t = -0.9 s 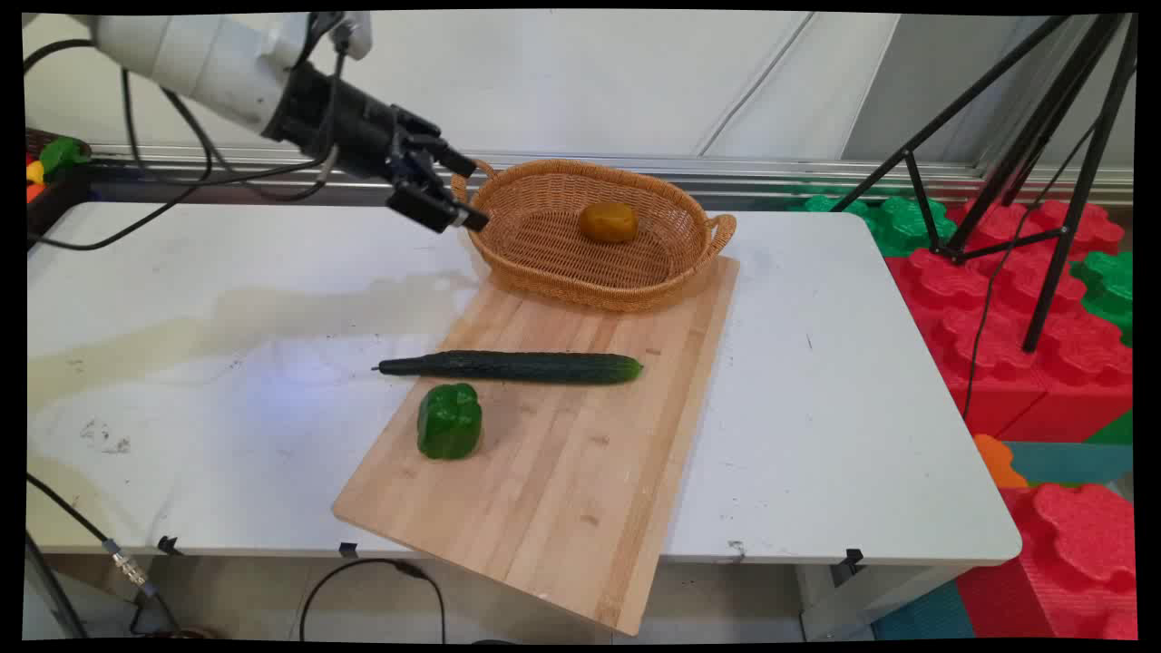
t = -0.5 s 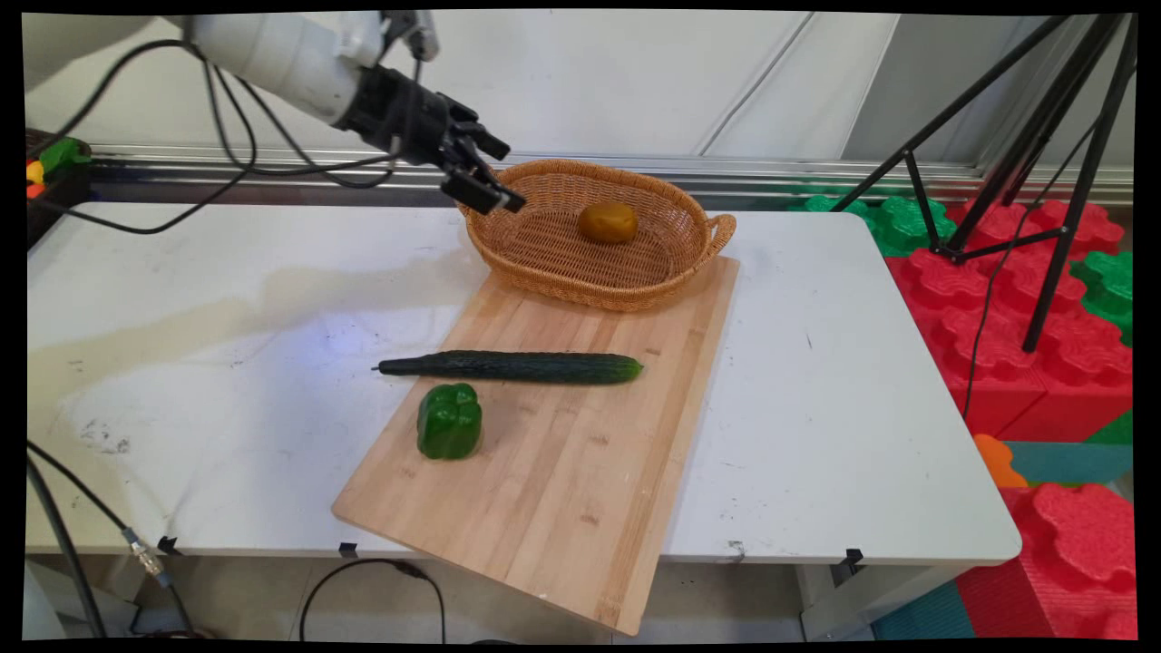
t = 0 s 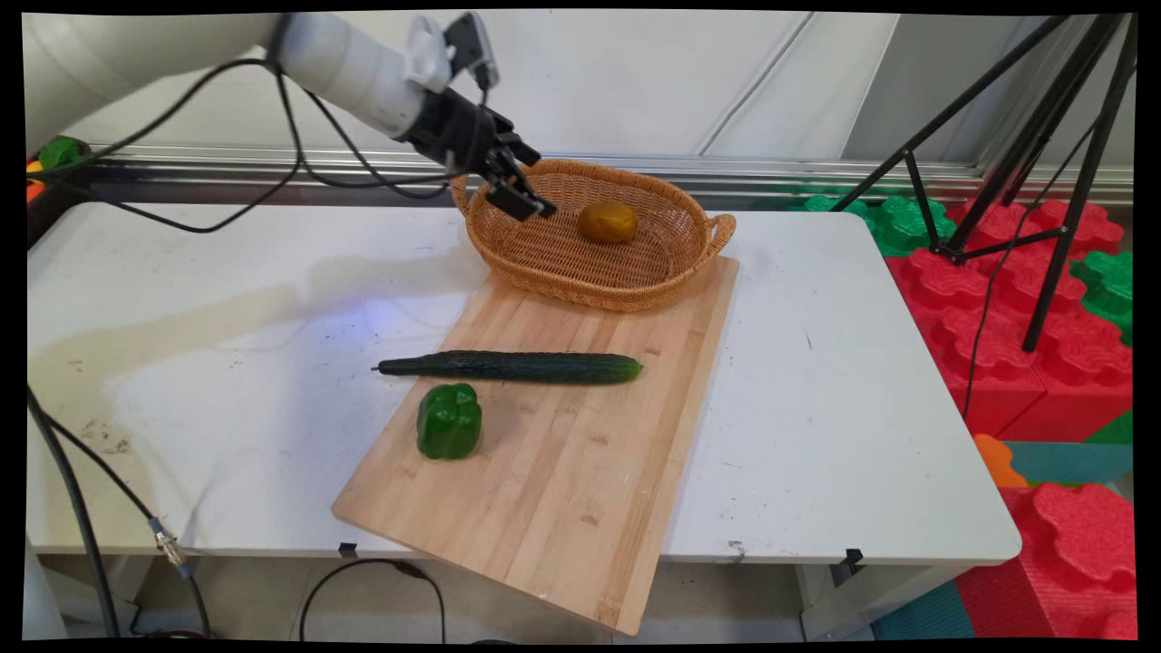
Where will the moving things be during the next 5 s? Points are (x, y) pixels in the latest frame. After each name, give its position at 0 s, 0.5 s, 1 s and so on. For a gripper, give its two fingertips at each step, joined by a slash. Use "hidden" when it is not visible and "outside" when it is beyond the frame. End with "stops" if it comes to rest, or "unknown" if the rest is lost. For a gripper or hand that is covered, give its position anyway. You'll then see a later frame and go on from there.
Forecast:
orange-brown kiwi fruit: (608, 223) (608, 223) (608, 223) (608, 223) (609, 222) (606, 213) (596, 198) (576, 182) (553, 176) (539, 225) (541, 291)
black two-finger gripper: (551, 210)/(537, 158) (575, 226)/(564, 173) (587, 234)/(579, 183) (599, 243)/(592, 192) (606, 244)/(600, 199) (606, 235)/(597, 194) (596, 222)/(585, 180) (576, 205)/(563, 163) (552, 202)/(539, 158) (536, 252)/(524, 202) (536, 319)/(527, 266)

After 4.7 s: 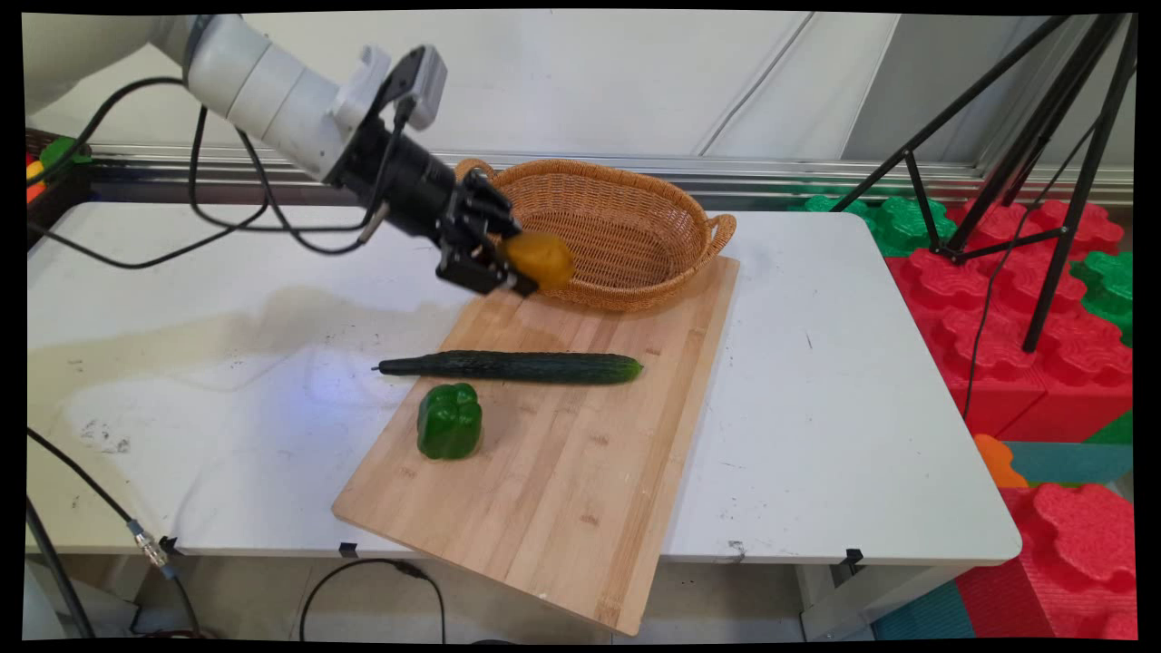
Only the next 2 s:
orange-brown kiwi fruit: (533, 261) (548, 318) (562, 365) (574, 393) (582, 406)
black two-finger gripper: (530, 288)/(519, 236) (542, 345)/(534, 292) (555, 392)/(547, 341) (569, 416)/(560, 369) (577, 426)/(570, 381)

